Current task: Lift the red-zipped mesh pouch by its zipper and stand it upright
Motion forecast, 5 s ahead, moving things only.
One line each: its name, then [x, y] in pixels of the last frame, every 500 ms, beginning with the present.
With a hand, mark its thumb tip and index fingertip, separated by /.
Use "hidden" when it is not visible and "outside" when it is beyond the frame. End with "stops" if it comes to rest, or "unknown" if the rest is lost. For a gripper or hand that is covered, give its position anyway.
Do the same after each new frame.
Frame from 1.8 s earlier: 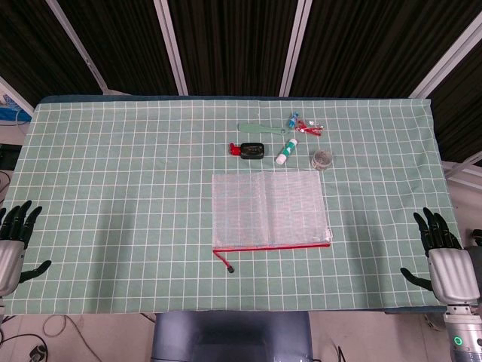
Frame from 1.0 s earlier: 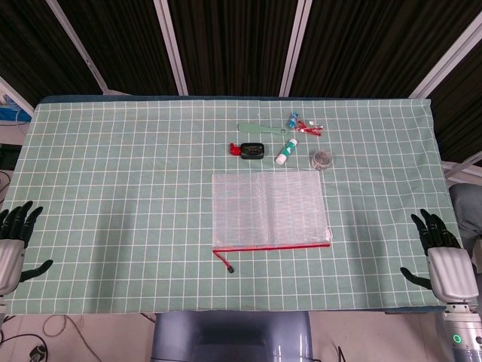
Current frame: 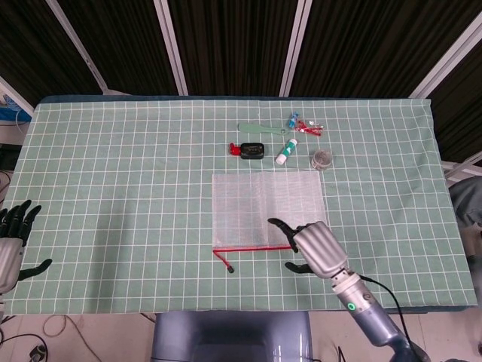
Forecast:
right robot hand: [285, 264]/[268, 220] [242, 283]/[233, 258] [227, 278]/[224, 256] [222, 272]/[222, 252] [220, 267]/[222, 250] [222, 265]/[225, 249] [224, 265]/[227, 252] [225, 264]/[229, 255] [228, 260]/[230, 256] [229, 259]/[230, 256] [230, 251]/[231, 247]

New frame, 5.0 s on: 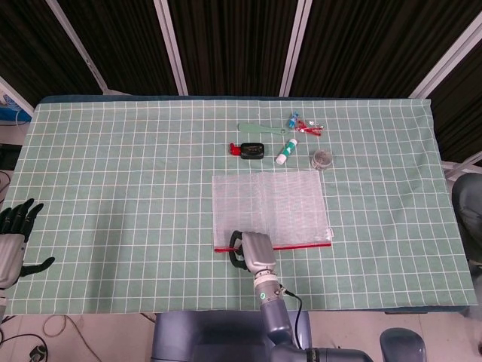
red-zipped mesh pouch: [270, 210] [275, 206] [276, 203] [275, 203] [274, 203] [273, 204] [273, 204] [273, 204] [273, 202] [270, 197] [264, 185]
left robot hand: [54, 258]/[43, 204] [62, 250]/[52, 195] [111, 216]/[115, 163] [168, 201]/[180, 166] [209, 201]/[220, 179] [228, 205]/[234, 188] [233, 205]/[237, 190] [233, 201]/[236, 193] [236, 195]/[238, 192] [243, 185]/[244, 181] [242, 169]/[243, 164]
right robot hand: [230, 251]/[231, 247] [239, 222]/[239, 217] [235, 210]/[235, 206] [233, 205]/[233, 200] [233, 202]/[233, 198] [235, 201]/[236, 197] [237, 201]/[238, 196] [241, 202]/[241, 197] [251, 203]/[252, 199] [266, 203]/[268, 199] [279, 199]/[280, 195]

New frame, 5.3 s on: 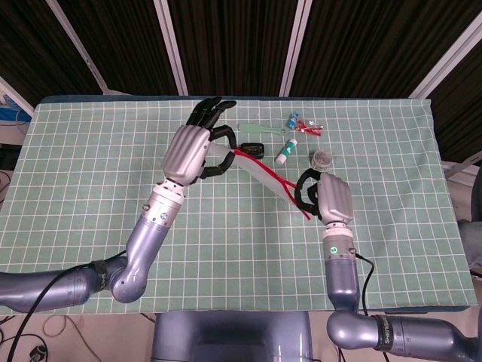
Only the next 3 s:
red-zipped mesh pouch: [261, 173] [259, 169] [252, 164] [253, 171] stops
left robot hand: [233, 153]/[234, 148] [189, 145]/[190, 140] [178, 147]/[178, 142] [164, 163]/[162, 135] [127, 196]/[122, 144] [71, 237]/[60, 183] [40, 259]/[26, 205]
right robot hand: [297, 190]/[299, 186] [339, 174]/[341, 169] [355, 169]/[355, 165] [354, 179]/[370, 155] [366, 201]/[394, 151] [402, 239]/[426, 183] [428, 266]/[449, 212]

